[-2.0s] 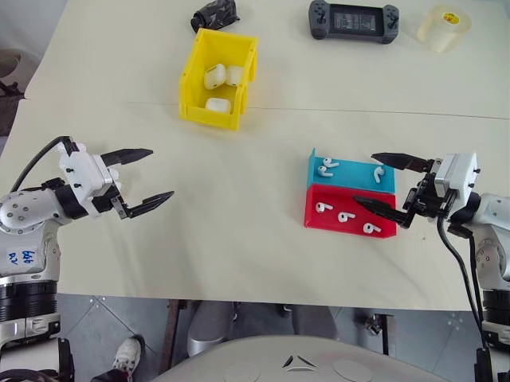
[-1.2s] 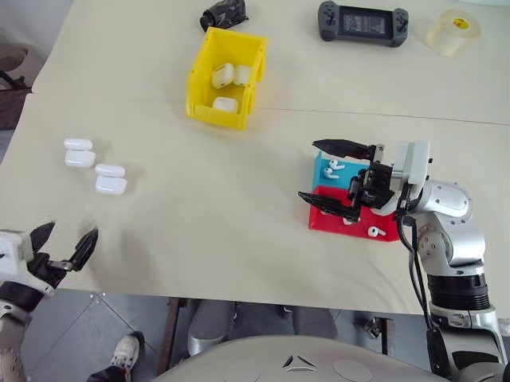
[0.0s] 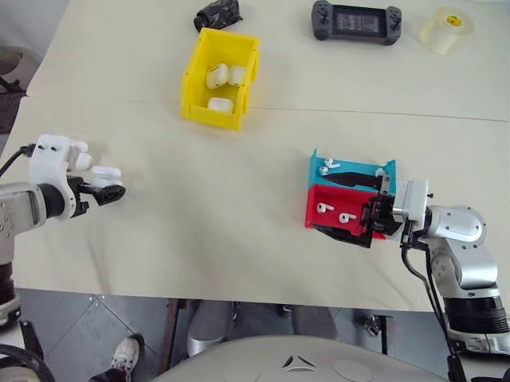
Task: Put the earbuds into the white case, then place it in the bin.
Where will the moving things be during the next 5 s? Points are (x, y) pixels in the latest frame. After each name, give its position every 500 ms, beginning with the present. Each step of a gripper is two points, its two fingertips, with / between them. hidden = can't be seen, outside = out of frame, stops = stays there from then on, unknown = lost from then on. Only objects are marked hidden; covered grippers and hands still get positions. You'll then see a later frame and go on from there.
white earbud case: (106, 180) (101, 181) (120, 162) (194, 154) (282, 195) (299, 212) (298, 207) (297, 203) (298, 200) (298, 198) (293, 202)
white earbud: hidden (371, 228) (375, 231) hidden (376, 231) (374, 229) (375, 230) (377, 231) (377, 232) (374, 232) (360, 223)
left gripper: (112, 186)/(125, 189) (110, 185)/(121, 189) (121, 165)/(141, 171) (188, 145)/(214, 174) (287, 173)/(297, 219) (310, 188)/(310, 240) (309, 184)/(309, 236) (307, 181)/(307, 232) (307, 179)/(308, 229) (308, 177)/(309, 227) (302, 182)/(303, 230)
right gripper: (320, 176)/(312, 225) (319, 165)/(304, 212) (319, 162)/(304, 209) (351, 166)/(329, 210) (421, 196)/(393, 238) (432, 216)/(407, 255) (410, 224)/(390, 254) (388, 232)/(372, 253) (382, 230)/(369, 246) (376, 229)/(369, 238) (360, 218)/(354, 228)

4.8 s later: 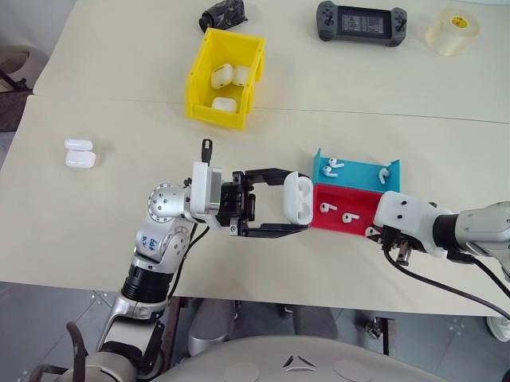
white earbud case: (298, 198) (284, 207) (278, 200) (271, 194) (276, 186) (280, 179) (284, 175) (284, 174) (288, 177) (288, 176) (286, 182)
white earbud: (374, 232) (339, 209) (313, 192) (287, 175) (288, 166) (297, 163) (314, 141) (328, 122) (306, 159) (307, 160) (300, 168)
left gripper: (308, 177)/(309, 227) (293, 189)/(293, 235) (286, 181)/(287, 229) (279, 173)/(282, 223) (282, 166)/(288, 217) (286, 161)/(292, 211) (291, 157)/(296, 208) (293, 157)/(295, 208) (296, 159)/(300, 211) (296, 158)/(299, 209) (295, 163)/(296, 215)
right gripper: (375, 229)/(369, 236) (337, 202)/(331, 216) (311, 184)/(304, 199) (286, 165)/(277, 183) (287, 155)/(278, 173) (296, 152)/(286, 171) (313, 133)/(302, 148) (327, 114)/(315, 127) (305, 149)/(294, 166) (306, 150)/(295, 167) (305, 145)/(291, 174)

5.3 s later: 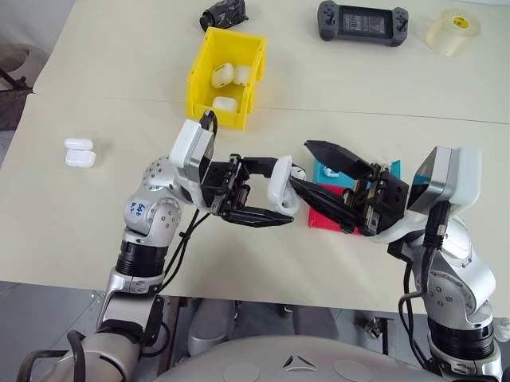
white earbud case: (284, 186) (284, 186) (277, 186) (280, 180) (281, 179) (282, 182) (280, 179) (279, 177) stops
white earbud: (296, 174) (293, 177) (284, 176) (286, 169) (286, 169) (287, 173) (284, 169) stops
white earbud: hidden (338, 165) (334, 163) (335, 164) (337, 163) (337, 162) (335, 161) (338, 156) (339, 156) (331, 157) (328, 156)
left gripper: (295, 166)/(294, 219) (294, 167)/(292, 220) (284, 169)/(288, 215) (286, 163)/(293, 207) (286, 163)/(295, 206) (287, 166)/(296, 209) (284, 163)/(294, 207) (283, 161)/(292, 205) stops
right gripper: (304, 142)/(289, 178) (331, 151)/(307, 202) (426, 194)/(395, 228) (400, 153)/(372, 190) (368, 142)/(348, 171) (344, 150)/(333, 167) (336, 150)/(326, 170) (333, 146)/(329, 163) (337, 149)/(332, 165) (332, 151)/(325, 167) (326, 150)/(320, 162)

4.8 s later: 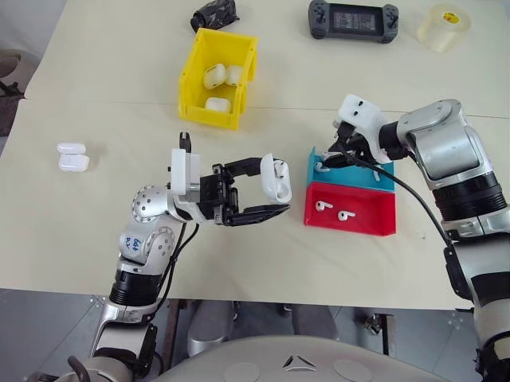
white earbud case: (276, 179) (277, 174) (278, 166) (279, 159) (283, 150) (287, 144) (287, 139) (286, 140) (282, 181) (286, 203) (291, 197)
white earbud: (280, 169) (282, 164) (283, 157) (284, 151) (287, 142) (291, 135) (292, 129) (292, 131) (288, 172) (291, 197) hidden
white earbud: (328, 156) hidden hidden hidden (312, 125) (304, 132) (300, 135) (296, 146) (287, 191) (288, 213) hidden
left gripper: (280, 162)/(290, 207) (281, 158)/(292, 201) (281, 152)/(292, 194) (281, 146)/(293, 186) (284, 138)/(297, 177) (288, 135)/(303, 170) (287, 130)/(304, 165) (286, 131)/(302, 168) (286, 166)/(291, 207) (291, 185)/(290, 225) (293, 180)/(295, 216)
right gripper: (328, 150)/(322, 164) (322, 150)/(317, 160) (322, 135)/(316, 146) (323, 120)/(315, 132) (312, 115)/(304, 128) (305, 122)/(295, 136) (303, 125)/(292, 138) (305, 133)/(287, 161) (341, 152)/(323, 186) (336, 171)/(328, 190) (299, 191)/(296, 198)

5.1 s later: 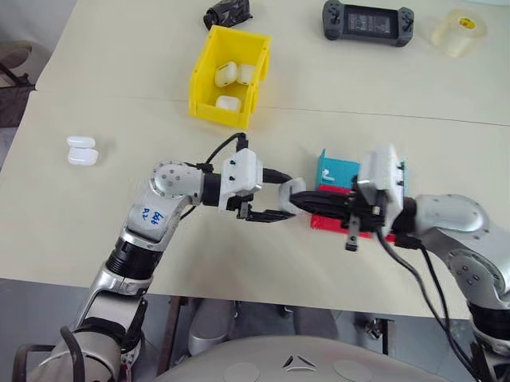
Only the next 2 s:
white earbud case: (292, 196) (253, 133) (214, 65) (219, 81) (229, 90)
left gripper: (293, 179)/(296, 214) (248, 121)/(264, 147) (201, 60)/(231, 73) (209, 85)/(235, 111) (214, 117)/(234, 153)
right gripper: (292, 195)/(289, 200) (341, 171)/(325, 192) (382, 145)/(349, 185) (376, 147)/(343, 188) (370, 153)/(338, 193)

